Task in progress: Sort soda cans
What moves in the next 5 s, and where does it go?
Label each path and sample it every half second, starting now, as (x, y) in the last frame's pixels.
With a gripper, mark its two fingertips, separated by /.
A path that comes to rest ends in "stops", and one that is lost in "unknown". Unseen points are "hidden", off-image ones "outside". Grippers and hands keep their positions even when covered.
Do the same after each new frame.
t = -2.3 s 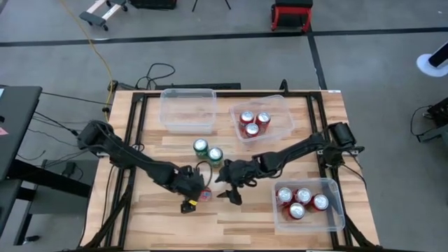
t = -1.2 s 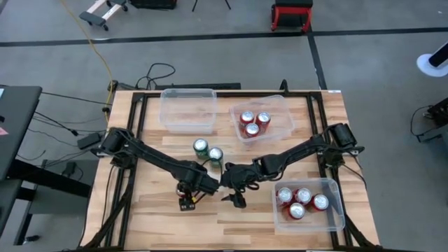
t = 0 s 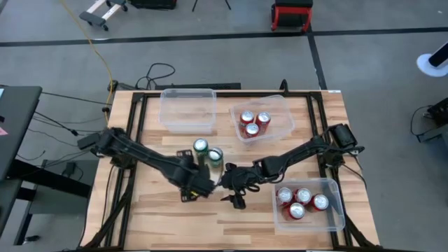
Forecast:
red soda can: (188, 188) (188, 187) (189, 186) (192, 186) (197, 188) (204, 191) (204, 191) (215, 188) (226, 185) (236, 183) (237, 181)
robot's left gripper: (188, 165)/(190, 183) (174, 157)/(181, 177) (172, 173)/(179, 187) (175, 177)/(178, 185) (192, 175)/(194, 182) (201, 171)/(203, 178) (189, 179)/(190, 185) (203, 195)/(203, 196) (223, 188)/(223, 188) (229, 186)/(229, 186) (230, 185)/(230, 185)
robot's right gripper: (221, 200)/(219, 186) (220, 200)/(218, 185) (219, 195)/(216, 179) (221, 178)/(219, 162) (228, 178)/(224, 163) (234, 188)/(229, 173) (233, 188)/(228, 174) (229, 183)/(226, 168) (238, 188)/(235, 174) (239, 189)/(236, 175) (238, 183)/(236, 170)

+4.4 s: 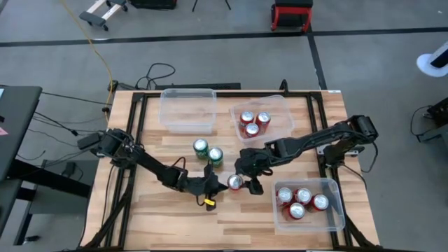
red soda can: (236, 183) (236, 182) (236, 181) (235, 180) (235, 180) (235, 180) (235, 181) (235, 181) (243, 164) (250, 148) (270, 116)
robot's right gripper: (239, 189)/(237, 175) (238, 184)/(236, 170) (234, 181)/(232, 167) (237, 192)/(232, 173) (234, 189)/(230, 169) (237, 190)/(233, 170) (236, 190)/(231, 170) (234, 190)/(230, 171) (235, 185)/(233, 172) (244, 166)/(244, 152) (265, 121)/(271, 109)

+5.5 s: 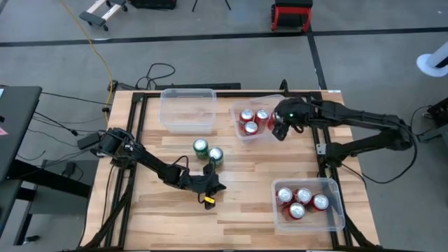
red soda can: (275, 120) (270, 124) (265, 126) (266, 128) (265, 130) stops
robot's left gripper: (226, 188)/(226, 188) (226, 188)/(226, 188) (226, 188)/(226, 188) (225, 188)/(225, 189) (225, 188)/(225, 189) (225, 188)/(225, 189) (223, 186)/(223, 194) (199, 145)/(202, 159) (197, 136)/(201, 153) (198, 134)/(202, 151) (201, 140)/(203, 156)
robot's right gripper: (271, 122)/(279, 112) (267, 128)/(273, 117) (260, 129)/(266, 119) (260, 129)/(267, 121) (259, 131)/(268, 121) (258, 132)/(269, 120) (258, 128)/(266, 115) (259, 148)/(259, 128) (247, 147)/(249, 127) (246, 140)/(249, 121) (246, 139)/(250, 120)

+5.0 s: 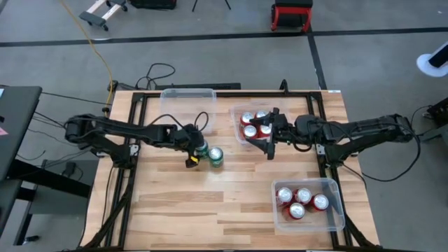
green soda can: (201, 149) (200, 149) (199, 141) (198, 125) (196, 108) (196, 100) (197, 105) stops
robot's left gripper: (201, 140)/(203, 156) (202, 139)/(205, 154) (202, 138)/(205, 151) (202, 136)/(205, 149) (200, 106)/(206, 120) (195, 85)/(204, 97) (200, 89)/(208, 99) (194, 98)/(202, 107) (193, 98)/(202, 107) (192, 92)/(203, 103) (197, 105)/(203, 121)
robot's right gripper: (246, 139)/(250, 120) (246, 139)/(250, 120) (246, 139)/(250, 121) (246, 139)/(250, 121) (246, 140)/(250, 121) (246, 138)/(250, 120) (246, 140)/(250, 121) (246, 134)/(251, 117) (245, 130)/(251, 114) stops

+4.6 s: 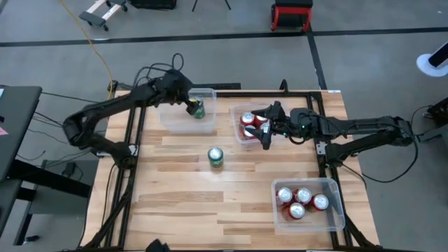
green soda can: (216, 157) (216, 157) (216, 157) (216, 157) (216, 156) (214, 147) (204, 121) (188, 100) (182, 103) (185, 108) (187, 111)
robot's left gripper: (190, 90)/(201, 102) (200, 114)/(205, 131) (214, 139)/(217, 157) (217, 144)/(219, 162) (218, 146)/(220, 163) (217, 142)/(220, 154) (205, 107)/(210, 120) (181, 88)/(190, 99) (177, 95)/(186, 103) (182, 100)/(191, 108) (183, 99)/(194, 108)

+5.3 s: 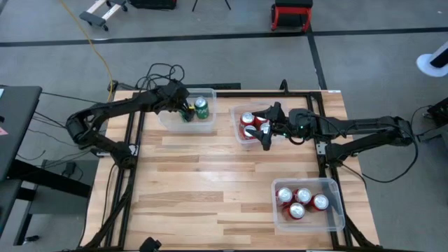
robot's left gripper: (181, 99)/(193, 110) (173, 98)/(184, 110) (176, 122)/(178, 134) (177, 137)/(177, 140) (179, 143)/(179, 144) (180, 146)/(180, 146) (175, 145)/(175, 145) (175, 151)/(175, 151) stops
robot's right gripper: (246, 130)/(252, 114) (243, 133)/(248, 115) (243, 143)/(244, 138) (270, 136)/(270, 136) (282, 135)/(282, 135) (277, 134)/(277, 134) (283, 135)/(283, 135) (281, 139)/(281, 139) (280, 139)/(280, 139) (279, 136)/(280, 134) (279, 136)/(279, 134)

